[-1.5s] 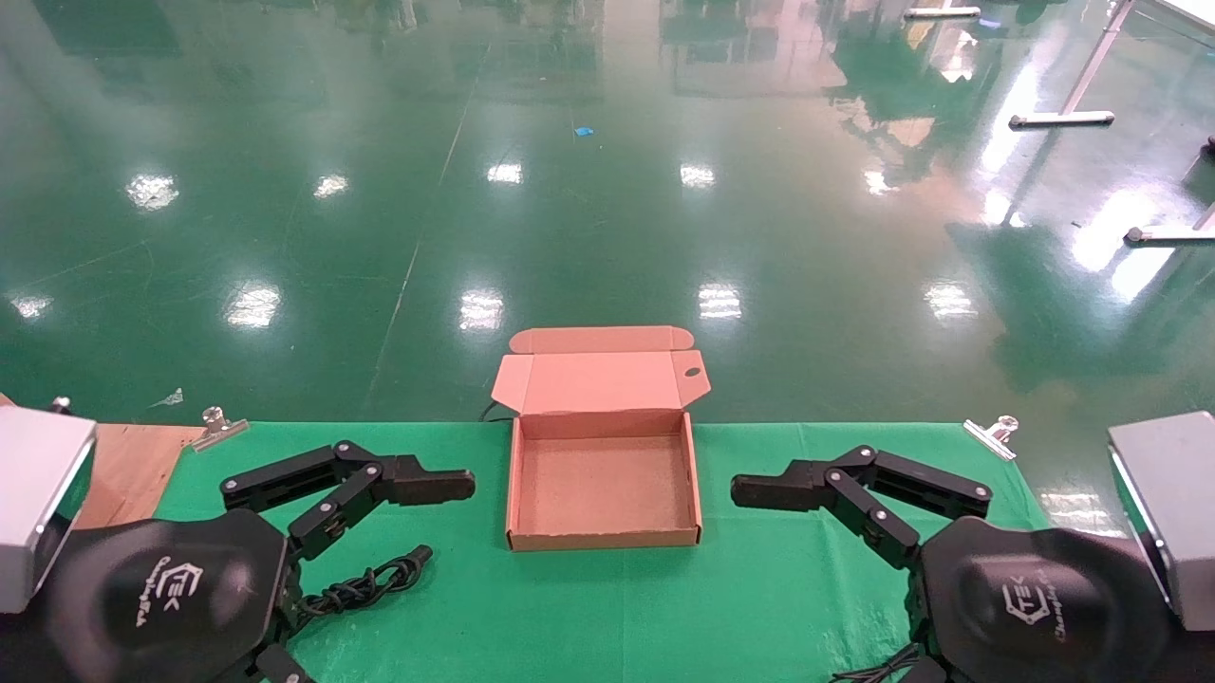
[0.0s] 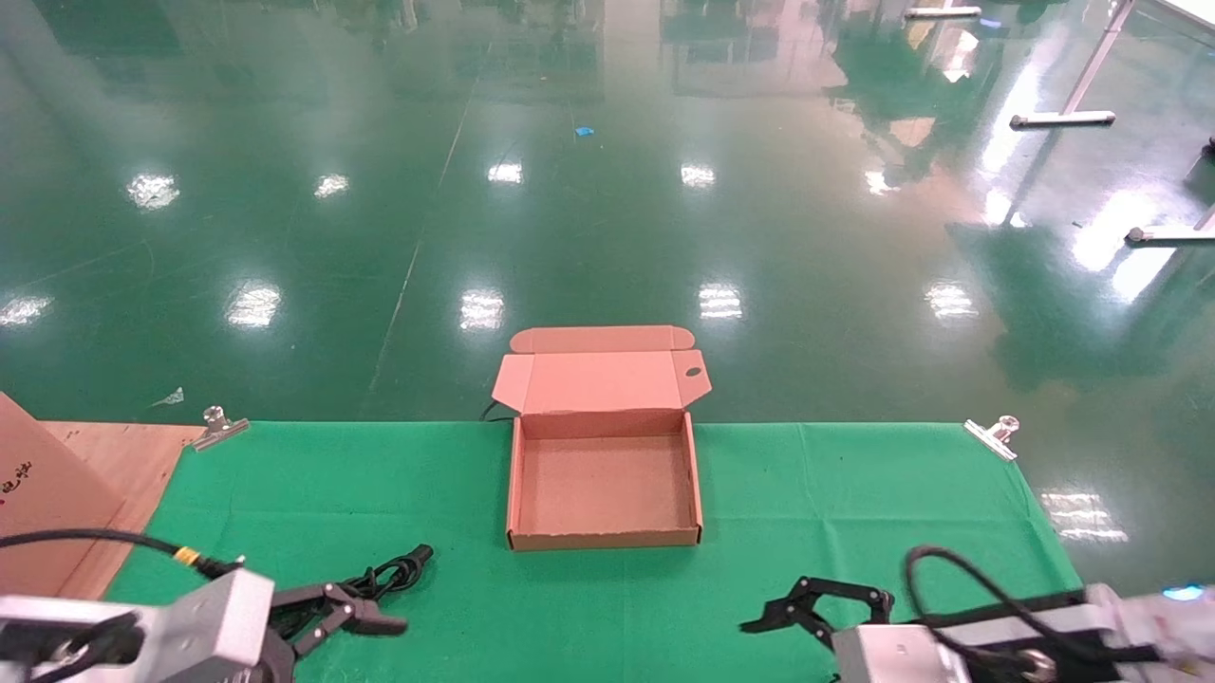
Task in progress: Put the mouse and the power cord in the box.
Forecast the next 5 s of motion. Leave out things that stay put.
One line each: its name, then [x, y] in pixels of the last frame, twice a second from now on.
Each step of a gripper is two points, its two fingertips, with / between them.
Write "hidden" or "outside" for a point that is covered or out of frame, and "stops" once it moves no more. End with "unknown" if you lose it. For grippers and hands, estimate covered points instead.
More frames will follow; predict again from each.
black bundled power cord: [336, 598] [336, 598] [336, 598] [336, 598] [336, 598] [336, 598] [336, 599] [342, 607] [369, 573] [414, 503] [491, 403]
black wired mouse: hidden [1020, 679] [1020, 679] [1020, 679] [1020, 679] [1020, 679] [1020, 679] [1020, 681] [952, 630] [850, 540] [728, 438]
robot's left gripper: outside/[402, 625] [365, 681]/[368, 598] [333, 609]/[331, 538] [331, 622]/[332, 551] [331, 631]/[331, 560] [330, 631]/[330, 565] [332, 625]/[332, 580] [341, 617]/[341, 599] [361, 609]/[363, 594] [410, 514]/[416, 499] [472, 416]/[478, 400]
robot's right gripper: outside/[762, 664] outside/[841, 637] outside/[855, 623] outside/[856, 639] outside/[856, 644] outside/[852, 650] outside/[853, 671] outside [870, 659]/[866, 653] [811, 505]/[809, 500] [707, 407]/[704, 402]

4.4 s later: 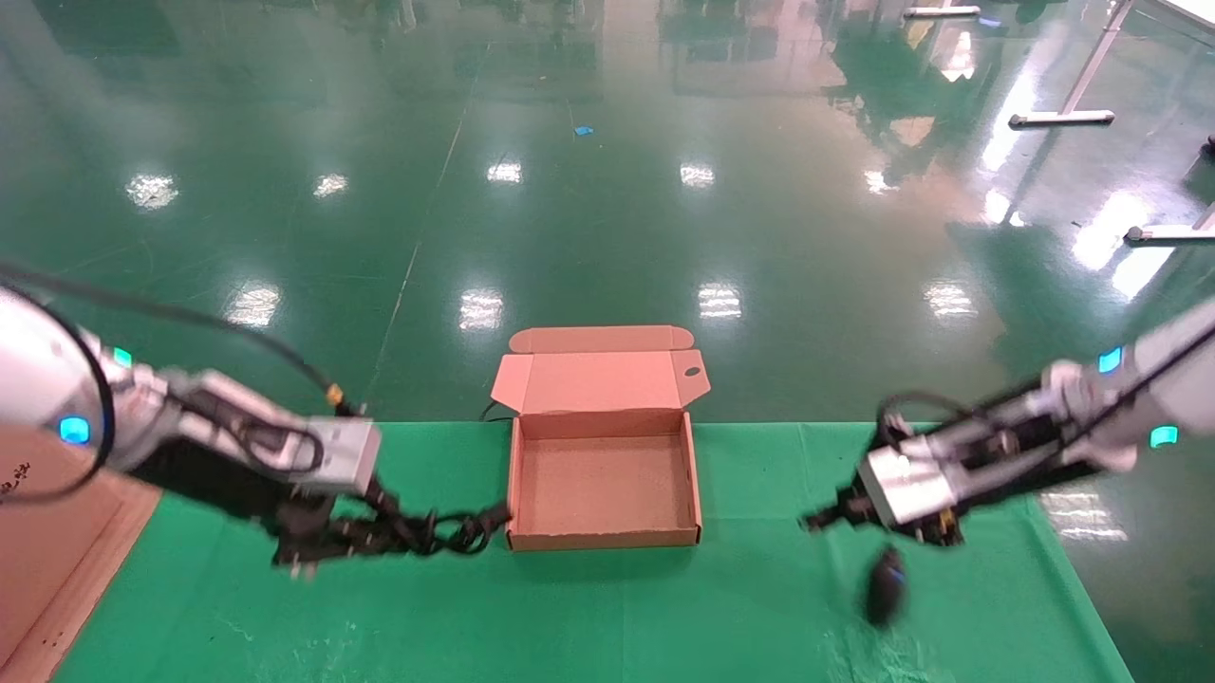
black bundled power cord: [395, 537] [482, 402] [533, 409] [591, 416] [595, 428] [612, 453] [621, 464] stops
black wired mouse: [885, 577] [737, 434] [712, 452] [760, 476] [772, 502] [756, 501] [697, 485] [627, 484] [599, 491] [598, 500] [596, 509]
robot's left gripper: [397, 544]/[402, 528] [462, 423]/[469, 408] [523, 406]/[528, 392] [579, 410]/[583, 398] [588, 426]/[592, 414] [588, 432]/[594, 412] [560, 428]/[567, 384] [470, 469]/[479, 394] [413, 501]/[419, 419] [410, 504]/[415, 422] [420, 504]/[422, 420]
robot's right gripper: [830, 538]/[828, 533] [722, 414]/[720, 409] [694, 408]/[692, 403] [746, 425]/[744, 420] [765, 453]/[763, 448] [728, 460]/[726, 455] [668, 443]/[665, 438] [588, 446]/[586, 441] [569, 472]/[567, 468] [597, 489]/[595, 484] [598, 508]/[592, 488]

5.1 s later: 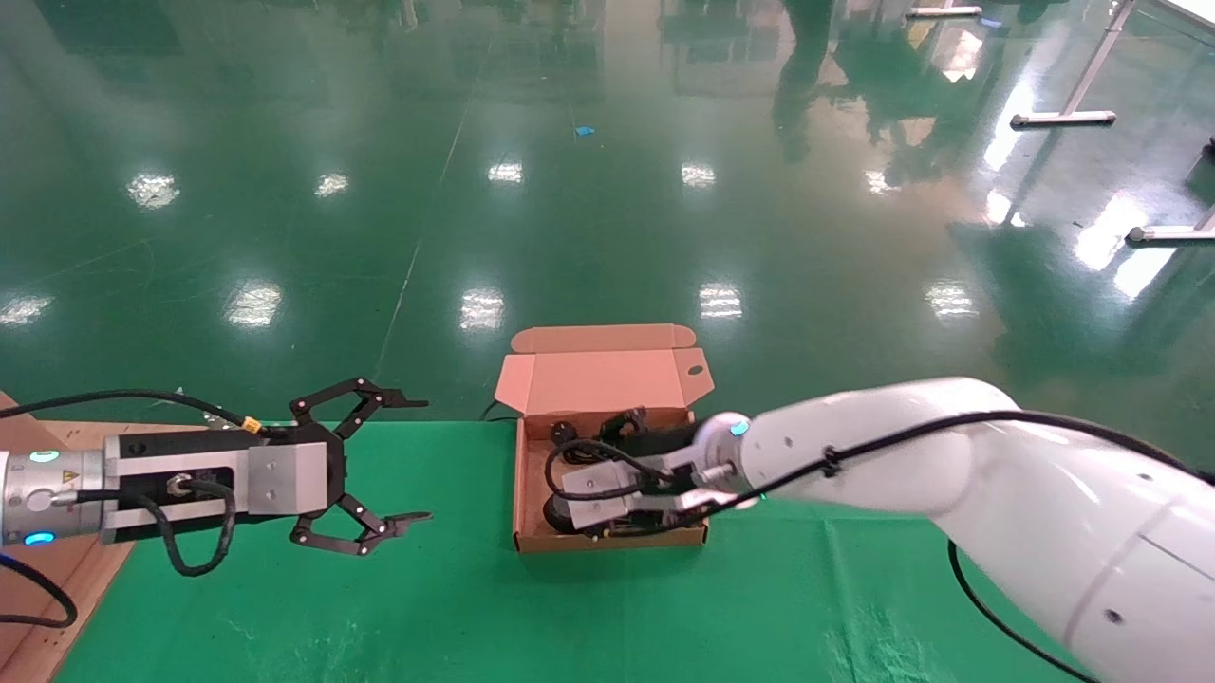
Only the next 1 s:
robot's left gripper: [426, 505]/[426, 419] [458, 509]/[447, 413] [472, 528]/[456, 417]
robot's right gripper: [597, 521]/[590, 495] [581, 593]/[583, 529] [584, 620]/[603, 526]

